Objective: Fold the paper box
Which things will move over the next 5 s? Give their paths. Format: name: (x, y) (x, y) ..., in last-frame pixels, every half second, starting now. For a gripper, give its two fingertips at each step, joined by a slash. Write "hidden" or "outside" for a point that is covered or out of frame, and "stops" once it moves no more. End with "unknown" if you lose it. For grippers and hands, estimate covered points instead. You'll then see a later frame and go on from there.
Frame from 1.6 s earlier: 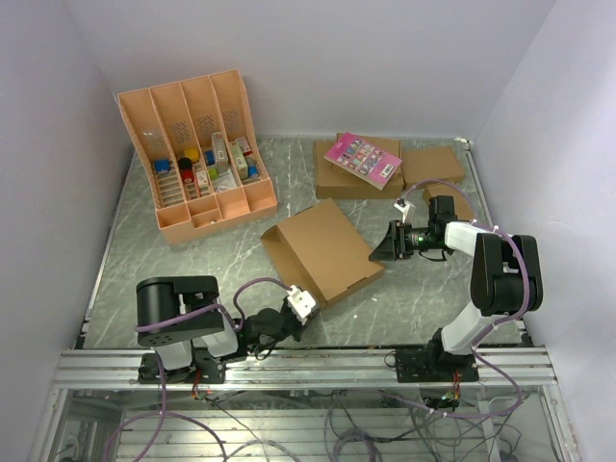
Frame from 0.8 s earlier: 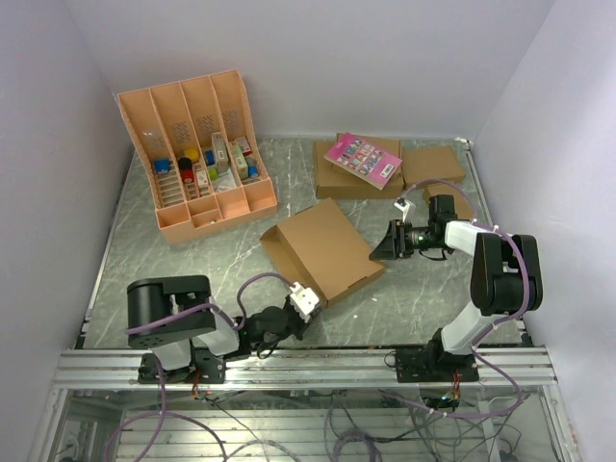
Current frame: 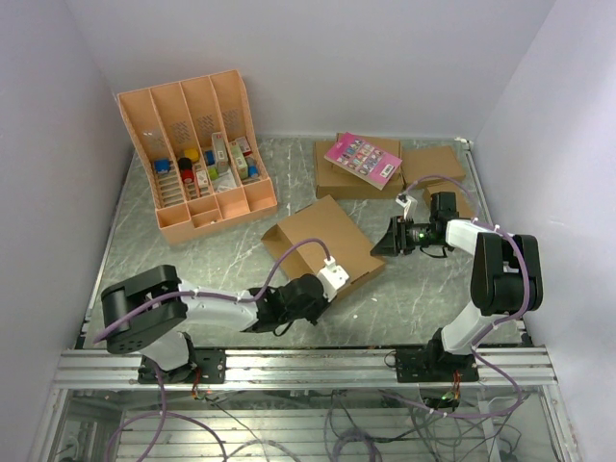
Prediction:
robot's left gripper: (328, 301)/(328, 301) (314, 284)/(332, 298) (252, 263)/(274, 254) (256, 255)/(272, 241) (265, 244)/(281, 230) (272, 237)/(284, 227) (279, 230)/(285, 225) (265, 252)/(284, 240) (286, 285)/(303, 273) (290, 303)/(311, 290) (303, 297)/(322, 284)

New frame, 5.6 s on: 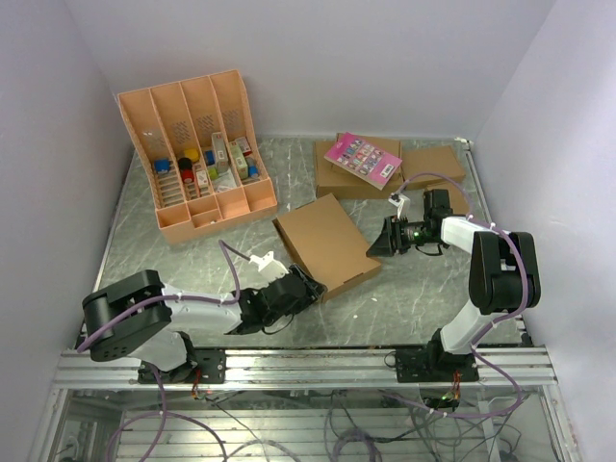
robot's left gripper: (314, 294)/(325, 286) (325, 287)/(326, 287) (304, 279)/(324, 270) (262, 241)/(282, 230) (274, 225)/(288, 218) (282, 218)/(282, 217) (272, 216)/(287, 210) (277, 214)/(290, 209) (286, 209)/(292, 207) (290, 207)/(296, 206) (296, 208)/(301, 207)
robot's right gripper: (367, 253)/(374, 251) (367, 251)/(374, 249) (366, 252)/(373, 249) (366, 252)/(373, 249) (365, 252)/(372, 250) (365, 253)/(372, 251) (365, 253)/(372, 251) (365, 253)/(372, 251) (363, 254)/(369, 252) (362, 252)/(374, 247) (355, 216)/(362, 216)

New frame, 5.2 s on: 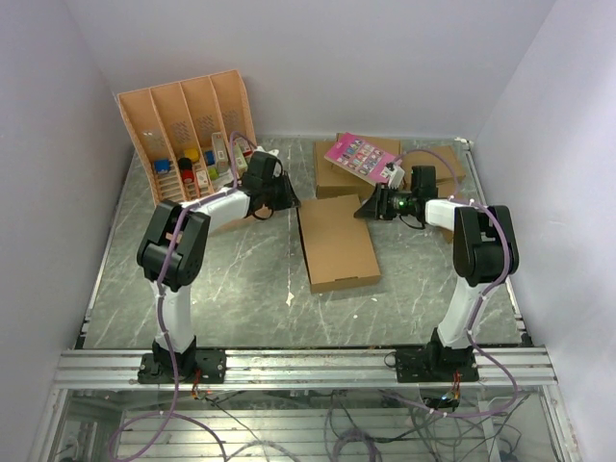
brown cardboard box: (338, 244) (337, 244) (337, 244) (340, 244) (344, 242) (346, 241) (345, 240) (309, 236) (260, 232) (277, 243) (288, 260)
robot's left gripper: (298, 207)/(302, 206) (295, 210)/(308, 207) (278, 220)/(295, 217) (283, 242)/(297, 237) (301, 251)/(315, 245) (310, 253)/(324, 246) (317, 253)/(327, 247) (296, 241)/(311, 238) (240, 209)/(263, 214) (267, 237)/(287, 251) (291, 269)/(314, 291)
robot's right gripper: (354, 215)/(360, 215) (352, 215)/(363, 215) (359, 227)/(369, 225) (364, 234)/(368, 235) (374, 234)/(376, 236) (375, 234)/(376, 237) (374, 234)/(377, 239) (388, 218)/(395, 221) stops

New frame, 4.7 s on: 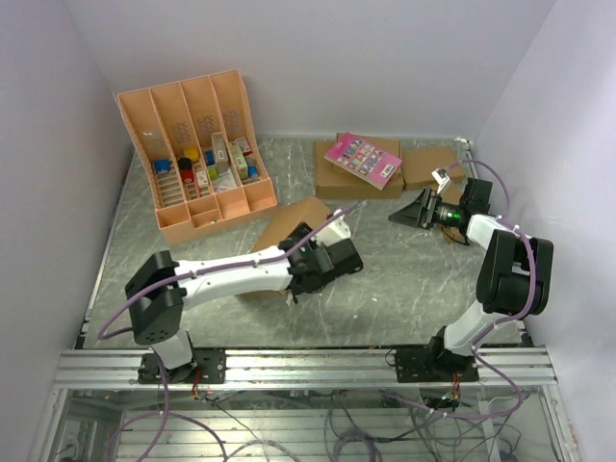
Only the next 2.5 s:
brown cardboard box: (285, 248) (292, 271) stops
robot's left gripper: (280, 246)/(299, 261) (303, 284)/(326, 307) (292, 250)/(318, 258) (217, 168)/(237, 161) (184, 95)/(213, 96) (193, 110)/(219, 112)
robot's right gripper: (390, 216)/(396, 219) (390, 217)/(397, 218) (399, 210)/(413, 200) (438, 140)/(473, 125) (475, 86)/(522, 77) (478, 94)/(526, 86)

